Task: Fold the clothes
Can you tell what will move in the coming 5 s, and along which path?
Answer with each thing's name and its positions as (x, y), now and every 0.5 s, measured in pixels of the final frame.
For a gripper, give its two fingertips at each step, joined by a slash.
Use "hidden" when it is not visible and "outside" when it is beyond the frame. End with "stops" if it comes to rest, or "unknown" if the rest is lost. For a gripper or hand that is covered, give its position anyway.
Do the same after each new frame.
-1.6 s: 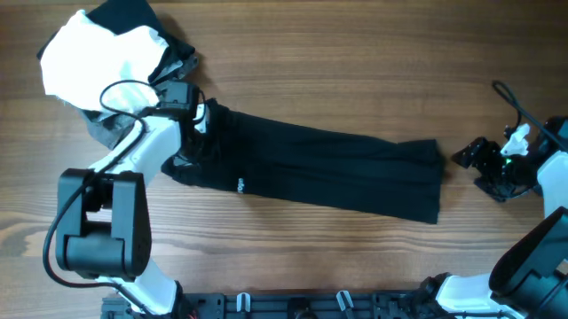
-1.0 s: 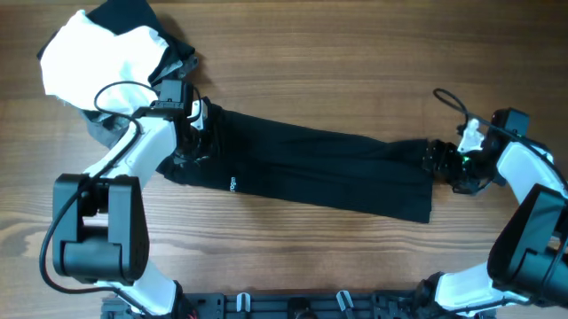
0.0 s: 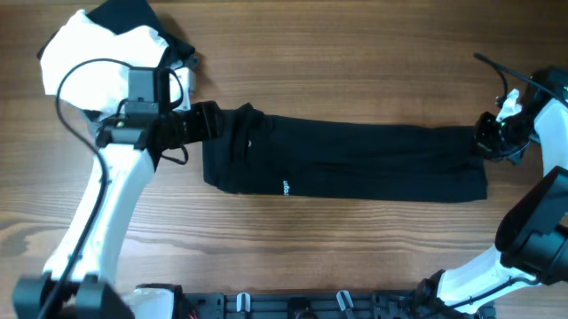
black polo shirt: (339, 159) (314, 158) (299, 157) (297, 156) (297, 156) (297, 156) (298, 156) (299, 157) (315, 160) (307, 159) (306, 160)
robot's left gripper: (197, 123)/(224, 118) (194, 121)/(222, 116) (194, 122)/(222, 117) (194, 123)/(223, 118) (193, 124)/(223, 118) (192, 127)/(224, 121) (197, 152)/(235, 149) (223, 145)/(253, 149) (255, 159)/(257, 159) (230, 148)/(230, 149) (275, 138)/(275, 138)
robot's right gripper: (471, 151)/(472, 151) (374, 143)/(375, 144) (340, 145)/(341, 145) (340, 137)/(361, 143) (311, 178)/(316, 177) (337, 149)/(337, 149) (308, 172)/(308, 172) (307, 172)/(307, 172) (307, 172)/(308, 172) (348, 157)/(352, 159) (358, 164)/(362, 165)

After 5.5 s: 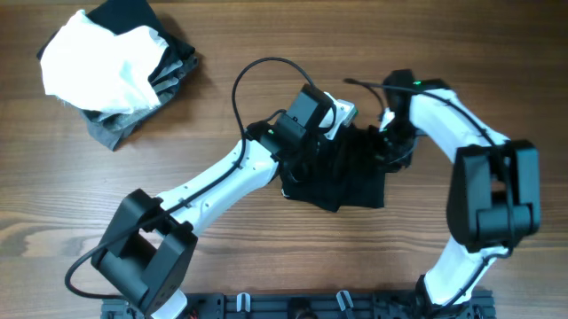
black polo shirt: (336, 168) (339, 169) (342, 171) (343, 170) (343, 167) (355, 159) (358, 163) (363, 166) (369, 166) stops
robot's left gripper: (346, 152)/(352, 155) (307, 138)/(325, 143) (346, 149)/(346, 149) (329, 143)/(352, 158) (299, 139)/(321, 149) (304, 146)/(329, 159) (303, 151)/(326, 162) (300, 152)/(327, 166) (312, 156)/(337, 171) (331, 168)/(351, 175) (351, 174)/(351, 174)
robot's right gripper: (362, 165)/(375, 171) (383, 137)/(399, 144) (383, 134)/(399, 141) (392, 159)/(410, 167) (379, 159)/(379, 159) (402, 129)/(432, 138) (376, 175)/(387, 177) (392, 182)/(421, 193) (388, 142)/(391, 144) (400, 144)/(419, 158) (412, 130)/(434, 145)

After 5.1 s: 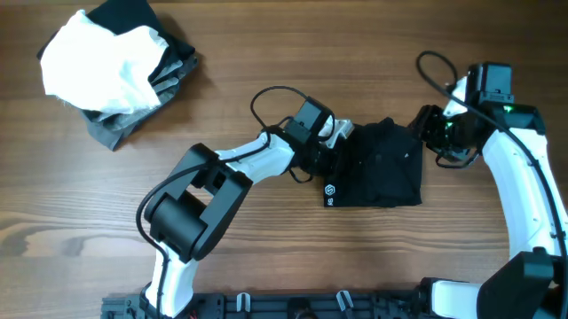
black polo shirt: (374, 166) (358, 160) (359, 162) (337, 145) (308, 124) (139, 14) (116, 42) (105, 46) stops
robot's left gripper: (352, 172)/(353, 172) (305, 144)/(329, 142) (326, 148)/(350, 151) (348, 161)/(364, 164) (314, 147)/(317, 146) outside (64, 62)/(86, 34) (108, 129)/(167, 141) (96, 161)/(164, 176) stops
robot's right gripper: (405, 132)/(427, 143) (384, 178)/(384, 178) (381, 176)/(381, 176) (381, 176)/(381, 176) (395, 163)/(396, 164) (396, 164)/(397, 164) (398, 162)/(399, 163) (410, 153)/(457, 145) (410, 164)/(452, 166) (435, 148)/(486, 149) (377, 183)/(423, 159)

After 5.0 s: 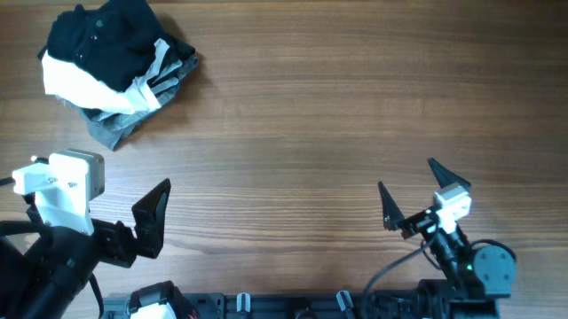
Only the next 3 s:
robot's left gripper: (96, 162)/(164, 177) (96, 162)/(164, 177) (101, 163)/(168, 180) (136, 135)/(193, 151) (152, 162)/(202, 172) (158, 165)/(206, 174) (158, 165)/(206, 174)
robot's right gripper: (379, 183)/(426, 160) (370, 184)/(414, 160) stops

